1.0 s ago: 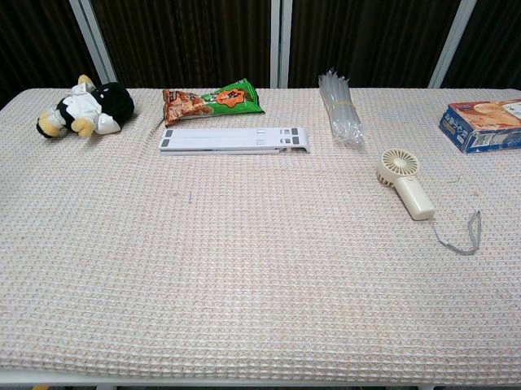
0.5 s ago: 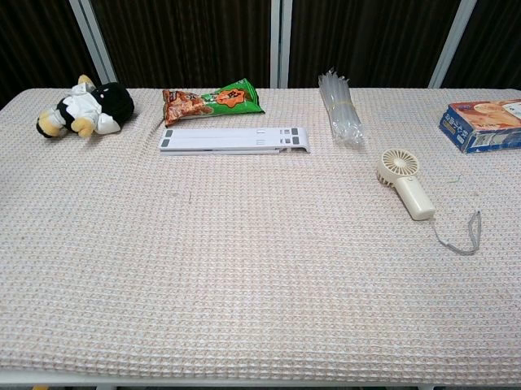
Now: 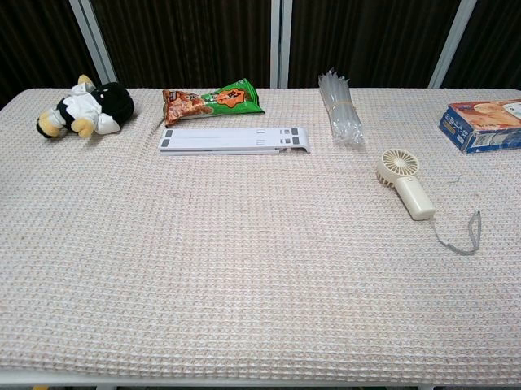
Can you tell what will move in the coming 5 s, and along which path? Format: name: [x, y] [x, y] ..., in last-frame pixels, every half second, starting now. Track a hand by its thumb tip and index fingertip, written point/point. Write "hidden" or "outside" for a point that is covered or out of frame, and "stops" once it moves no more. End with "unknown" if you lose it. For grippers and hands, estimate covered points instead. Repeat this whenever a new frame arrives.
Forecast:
right robot hand: outside outside [519, 226]/[468, 180] [480, 218]/[424, 172] [464, 219]/[408, 175] [465, 219]/[408, 175] [466, 223]/[410, 177] [468, 225]/[411, 178] [477, 202]/[423, 158] outside outside

